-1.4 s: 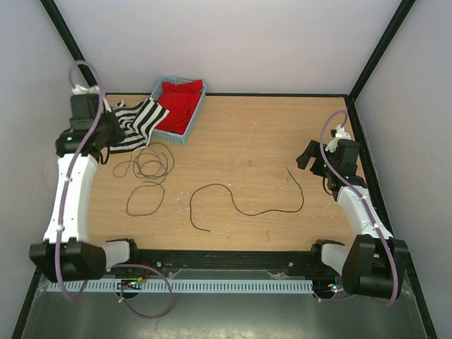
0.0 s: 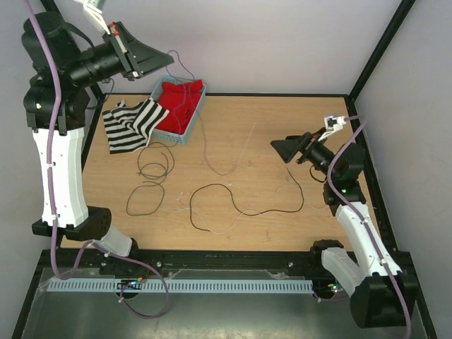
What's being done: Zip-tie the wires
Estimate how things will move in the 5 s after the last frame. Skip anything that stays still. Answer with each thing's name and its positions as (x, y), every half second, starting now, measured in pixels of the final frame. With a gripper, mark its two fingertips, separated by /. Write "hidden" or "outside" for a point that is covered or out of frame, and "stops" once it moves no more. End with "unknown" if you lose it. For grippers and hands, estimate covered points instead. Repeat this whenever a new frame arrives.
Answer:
purple wire: (194, 113) (203, 120) (211, 128) (215, 132) (217, 132) (219, 131) (218, 136) (218, 146) (219, 152) (231, 148) (245, 154)
robot's left gripper: (172, 58)/(173, 58) (185, 70)/(186, 70) (198, 77)/(198, 77) (204, 79)/(204, 79) (206, 76)/(206, 76) (196, 74)/(196, 74) (190, 104)/(190, 104) (169, 131)/(169, 131) (171, 146)/(171, 146) (185, 139)/(185, 139) (203, 148)/(204, 148)
robot's right gripper: (272, 141)/(286, 137) (249, 144)/(264, 131) (225, 158)/(238, 142) (218, 161)/(231, 145) (212, 158)/(223, 143) (225, 149)/(225, 149) (258, 148)/(258, 148) (269, 145)/(269, 145) (292, 150)/(292, 150) (311, 141)/(311, 141) (329, 144)/(329, 144)

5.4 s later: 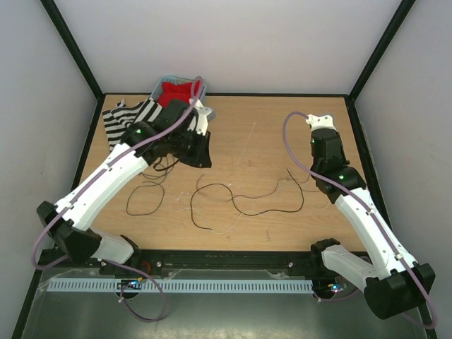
purple wire: (259, 188) (269, 183) (271, 183) (271, 183) (265, 184) (260, 185) (258, 188) (263, 192) (268, 194) (270, 193) (271, 192)
robot's left gripper: (209, 164)/(211, 165) (203, 163)/(218, 168) (214, 163)/(230, 167) (216, 173)/(229, 176) (222, 180)/(224, 181) (212, 173)/(212, 173) (186, 189)/(187, 189) (181, 205)/(181, 205) (184, 208)/(185, 208) stops
robot's right gripper: (339, 151)/(339, 151) (334, 153)/(334, 153) (330, 152)/(330, 152) (326, 151)/(326, 151) (326, 152)/(326, 152) (325, 157)/(325, 157) (344, 162)/(344, 162) (366, 178)/(366, 178) (362, 187)/(362, 187) (353, 192)/(353, 192) (345, 186)/(354, 188)

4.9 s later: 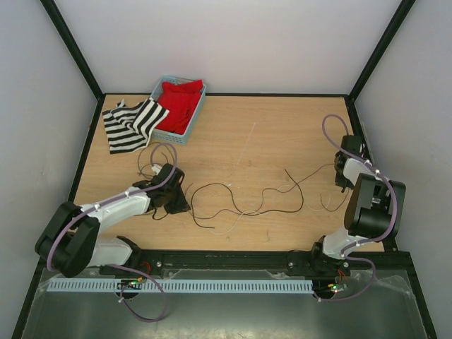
gray wire: (148, 188) (148, 188) (148, 188) (148, 188) (148, 188) (148, 188) (151, 180) (154, 171) (165, 153) (175, 136) (182, 126)
robot's left gripper: (185, 209)/(188, 208) (178, 210)/(187, 206) (165, 202)/(183, 195) (145, 164)/(163, 155) (153, 172)/(166, 164) (158, 169)/(167, 165) (161, 166)/(162, 166) (152, 116)/(152, 116) (144, 87)/(144, 87) (161, 82)/(161, 82) (181, 77)/(181, 77)
robot's right gripper: (346, 187)/(353, 188) (339, 178)/(359, 183) (326, 158)/(349, 165) (301, 150)/(322, 155) (298, 152)/(319, 156) (298, 153)/(318, 156) (298, 152)/(318, 155) (295, 151)/(315, 154) (273, 149)/(289, 146) (243, 158)/(256, 154) (225, 167)/(237, 162)

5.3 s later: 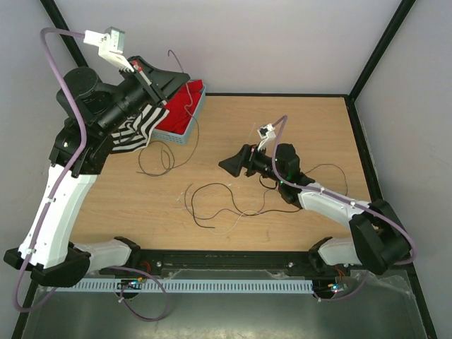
gray wire: (184, 122) (192, 121) (201, 120) (211, 123) (212, 128) (212, 128) (203, 127) (209, 138) (233, 168) (244, 179) (246, 186)
robot's left gripper: (187, 74)/(187, 74) (195, 68)/(195, 68) (203, 71)/(204, 71) (208, 74)/(208, 74) (215, 78)/(215, 78) (215, 79)/(215, 79) (187, 90)/(188, 90) (168, 124)/(168, 124) (174, 176)/(175, 176) (180, 187)/(181, 187) (187, 195)/(188, 195)
robot's right gripper: (220, 162)/(233, 159) (212, 160)/(226, 161) (203, 164)/(215, 168) (192, 169)/(203, 173) (186, 180)/(195, 183) (188, 182)/(189, 183) (197, 174)/(197, 174) (255, 154)/(255, 154) (309, 152)/(309, 152) (331, 156)/(331, 156) (332, 166)/(332, 166)

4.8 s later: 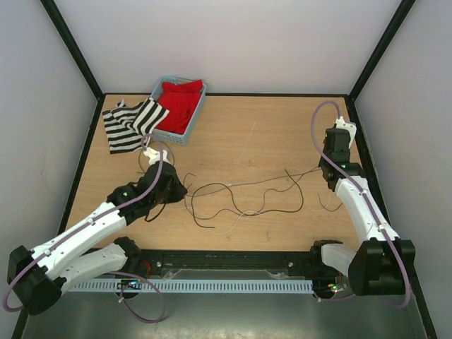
gray wire: (246, 182) (247, 191) (249, 197) (251, 200) (252, 200) (253, 195) (255, 194) stops
robot's left gripper: (185, 190)/(185, 190) (192, 199)/(192, 199) (193, 203)/(194, 203) (194, 209)/(195, 209) (194, 209)/(196, 208) (189, 209)/(196, 208) (185, 194)/(201, 192) (158, 160)/(179, 154) (157, 164)/(171, 159) (164, 160)/(172, 158) (165, 162)/(169, 161)
robot's right gripper: (332, 161)/(332, 161) (333, 168)/(333, 168) (330, 177)/(330, 177) (327, 182)/(327, 182) (325, 185)/(325, 185) (321, 183)/(326, 183) (312, 174)/(329, 177) (311, 159)/(335, 163) (309, 158)/(333, 162) stops

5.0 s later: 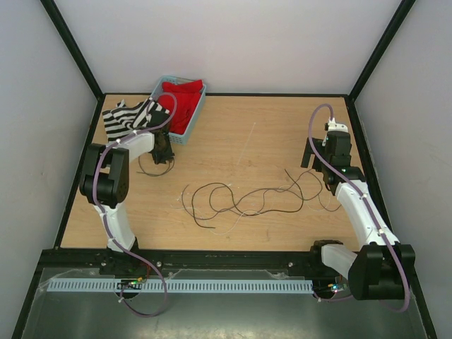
dark brown wire: (157, 160) (157, 160) (155, 160) (161, 155) (166, 150) (167, 149) (167, 149) (188, 145) (223, 139) (298, 161) (280, 150)
robot's left gripper: (165, 162)/(169, 161) (167, 162)/(169, 162) (164, 160)/(164, 160) (152, 129)/(152, 129) (153, 123)/(153, 123) (154, 123)/(154, 123) (155, 125)/(156, 125) (154, 125)/(154, 125) (151, 124)/(151, 123) (173, 155)/(173, 154) (176, 154)/(187, 150)
robot's right gripper: (307, 158)/(331, 162) (307, 158)/(332, 162) (302, 156)/(326, 159) (267, 157)/(285, 155) (229, 159)/(247, 156) (197, 154)/(214, 147) (189, 159)/(202, 153) (199, 156)/(199, 156) (270, 130)/(270, 130) (315, 141)/(315, 141) (296, 127)/(296, 127)

